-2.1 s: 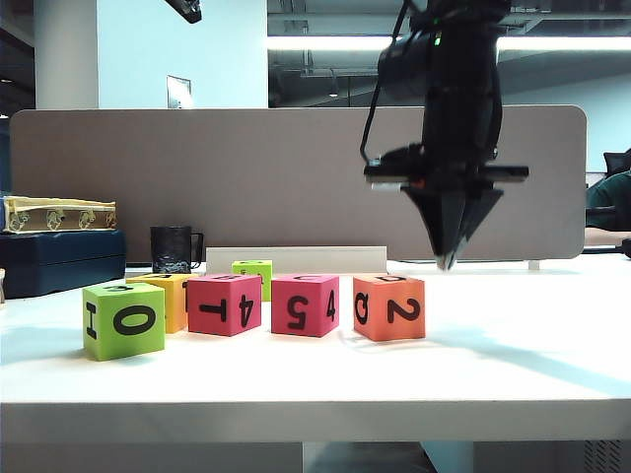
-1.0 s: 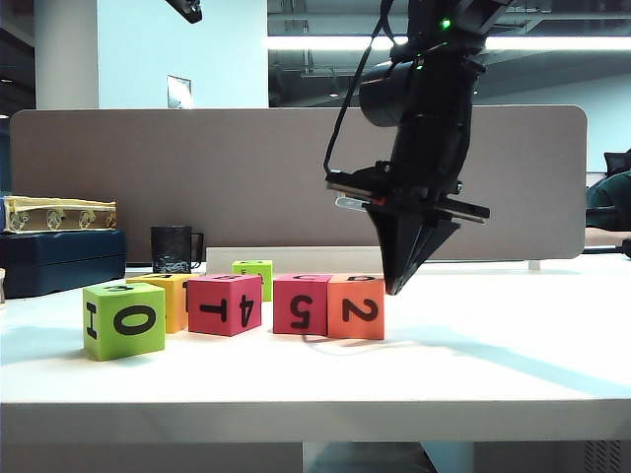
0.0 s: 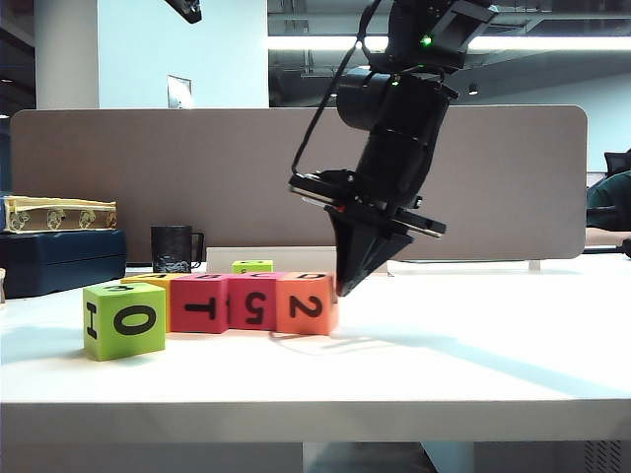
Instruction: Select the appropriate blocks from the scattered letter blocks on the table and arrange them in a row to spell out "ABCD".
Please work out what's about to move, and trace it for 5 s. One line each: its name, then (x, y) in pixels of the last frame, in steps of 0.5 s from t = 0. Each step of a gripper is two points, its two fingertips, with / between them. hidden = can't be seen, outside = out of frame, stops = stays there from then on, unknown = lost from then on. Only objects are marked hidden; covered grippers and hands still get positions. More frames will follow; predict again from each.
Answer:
pink block marked 5: (256, 302) (252, 302) (252, 302) (252, 302) (251, 302) (244, 304) (242, 305) (242, 305) (242, 305) (245, 304) (251, 303)
pink block marked T: (201, 303) (196, 303) (196, 303) (196, 303) (194, 303) (186, 305) (183, 305) (183, 305) (183, 305) (188, 304) (197, 302)
yellow block marked Q: (155, 302) (149, 302) (149, 302) (149, 302) (147, 302) (143, 302) (141, 302) (141, 302) (141, 302) (143, 302) (146, 302)
robot's left gripper: (194, 21)/(196, 20) (186, 23)/(188, 23) (163, 31)/(166, 30) (148, 32)/(151, 32) (158, 29)/(160, 29) (158, 29)/(160, 29) (148, 32)/(150, 31) (93, 44)/(95, 44) (100, 43)/(103, 43) (104, 42)/(107, 42) (106, 42)/(108, 42)
robot's right gripper: (341, 296)/(343, 296) (356, 292)/(358, 292) (310, 272)/(313, 273) (287, 236)/(289, 236) (281, 273)/(283, 274) (262, 277)/(264, 277) (260, 225)/(262, 225) (203, 215)/(206, 216) (179, 269)/(182, 269) (175, 287)/(177, 288) (189, 286)/(191, 286)

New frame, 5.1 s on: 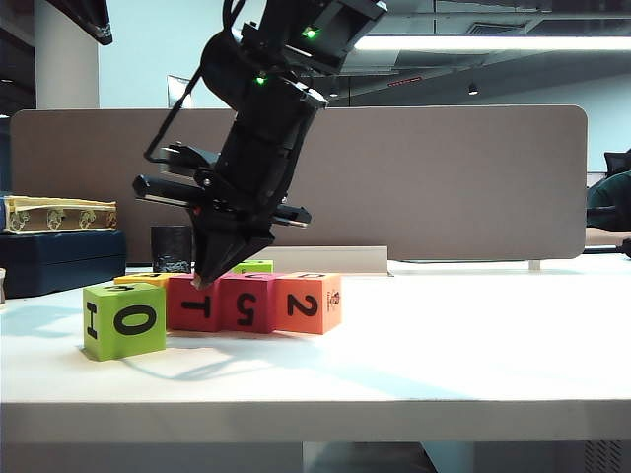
orange block marked 2: (308, 303) (313, 303) (313, 303) (313, 303) (313, 303) (313, 303) (301, 301) (292, 299) (287, 299) (280, 297) (271, 297)
pink block marked 5: (252, 303) (257, 302) (257, 302) (257, 302) (257, 302) (257, 302) (246, 302) (237, 300) (233, 300) (227, 299) (219, 298)
pink block marked T: (198, 302) (203, 301) (203, 301) (203, 301) (203, 301) (203, 301) (192, 301) (183, 301) (178, 301) (172, 300) (163, 300)
yellow block marked Q: (147, 302) (147, 302) (147, 302) (147, 302) (147, 302) (147, 302) (139, 302) (130, 302) (125, 302) (118, 302) (109, 302)
robot's right gripper: (197, 285)/(199, 285) (198, 292)/(200, 292) (235, 307)/(237, 307) (256, 269)/(258, 269) (341, 260)/(343, 260) (357, 278)/(359, 278) (337, 301)/(339, 301) (321, 290)/(323, 290) (321, 314)/(323, 314) (312, 305)/(314, 305) (299, 307)/(301, 307)

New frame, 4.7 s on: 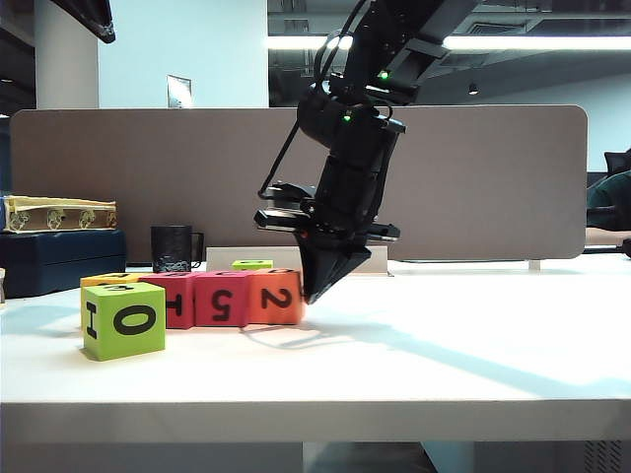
orange block marked 2: (276, 297) (268, 297) (258, 296) (247, 297) stops
pink block marked 5: (224, 299) (216, 298) (205, 298) (192, 299) stops
pink block marked T: (168, 300) (159, 300) (150, 300) (137, 300) stops
yellow block marked Q: (113, 302) (105, 302) (96, 302) (84, 302) (85, 302) (85, 302) (85, 302) (85, 302) (86, 302) stops
robot's left gripper: (109, 40)/(111, 39) (109, 40)/(111, 39) (109, 40)/(111, 39) (91, 44)/(94, 44) (87, 121)/(90, 121) (71, 224)/(74, 224) (32, 265)/(35, 265) (57, 277)/(60, 277) (76, 297)/(79, 297) (83, 317)/(86, 317) (57, 323)/(60, 323)
robot's right gripper: (305, 303)/(307, 303) (296, 304)/(298, 304) (283, 297)/(285, 297) (295, 291)/(297, 291) (290, 191)/(292, 191) (293, 72)/(295, 72) (285, 67)/(287, 68) stops

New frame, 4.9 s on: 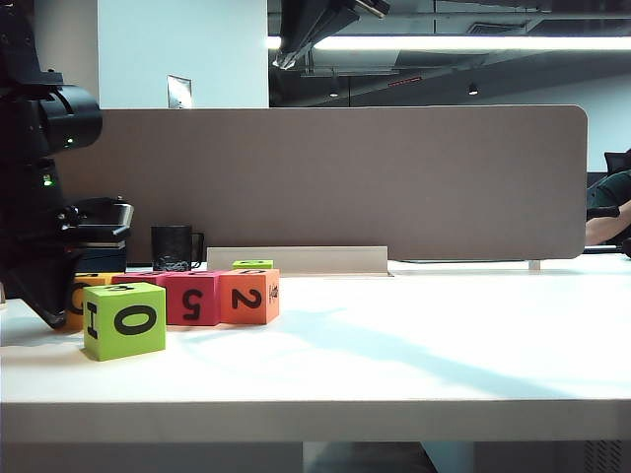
robot's left gripper: (57, 324)/(60, 324) (71, 312)/(74, 312) (76, 308)/(78, 308) (119, 314)/(122, 314) (136, 301)/(138, 301) (152, 305)/(155, 304) (182, 295)/(184, 295) (175, 282)/(177, 282) (165, 124)/(168, 123) (153, 92)/(156, 91) (150, 87)/(153, 86)
robot's right gripper: (282, 65)/(284, 66) (282, 65)/(284, 66) (282, 65)/(284, 66) (282, 65)/(284, 66) (282, 65)/(283, 65) (281, 65)/(283, 66) (281, 65)/(283, 66) (288, 82)/(290, 83) (291, 177)/(293, 177) (279, 225)/(280, 225) (277, 271)/(279, 270)

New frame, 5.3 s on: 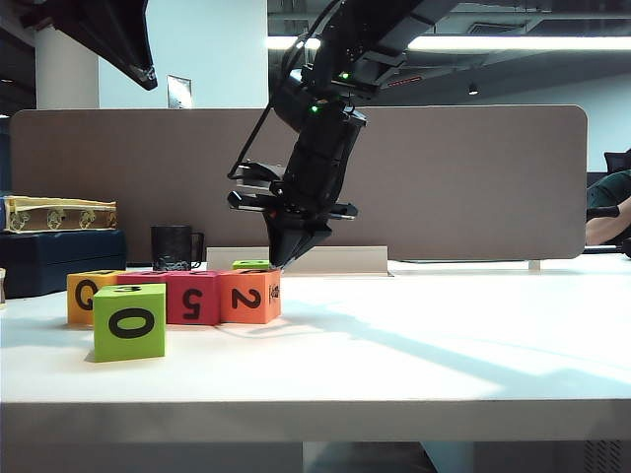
orange block marked 2: (250, 297) (248, 297) (245, 298) (243, 298) (241, 297) (237, 296) (229, 292) (227, 295) (225, 294) stops
pink block marked 5: (194, 298) (192, 298) (190, 298) (189, 299) (187, 298) (183, 297) (174, 297) (174, 297) (171, 296) (166, 296) (166, 296)
pink block marked T: (143, 298) (142, 298) (141, 298) (140, 299) (138, 298) (133, 298) (122, 298) (121, 298) (119, 297) stops
yellow block marked Q: (97, 298) (97, 298) (97, 298) (96, 298) (95, 298) (91, 298) (79, 298) (78, 298) (76, 298) (71, 298) (70, 298)
robot's left gripper: (150, 87)/(153, 86) (150, 87)/(153, 86) (150, 87)/(153, 86) (152, 86)/(154, 85) (153, 86)/(155, 85) (152, 86)/(155, 85) (152, 85)/(155, 85) (153, 86)/(155, 85) (153, 85)/(156, 84) (154, 85)/(156, 84) (107, 86)/(110, 85)
robot's right gripper: (271, 273)/(273, 273) (270, 279)/(272, 279) (262, 282)/(264, 282) (307, 291)/(308, 291) (280, 299)/(282, 299) (265, 291)/(267, 291) (255, 281)/(257, 282) (262, 283)/(264, 283) (254, 289)/(255, 289) (249, 285)/(251, 285) (268, 198)/(269, 198)

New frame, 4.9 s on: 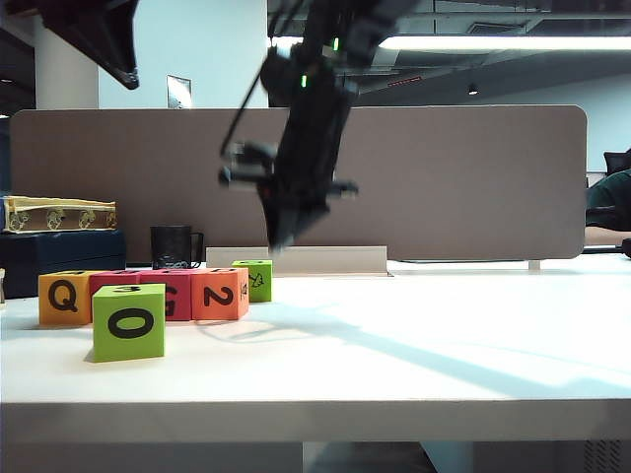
robot's left gripper: (129, 87)/(131, 86) (68, 111)/(71, 111) (35, 98)/(38, 98) outside outside outside outside outside outside outside outside
robot's right gripper: (271, 258)/(273, 258) (271, 101)/(273, 102) (312, 26)/(314, 27) (316, 31)/(318, 32) stops

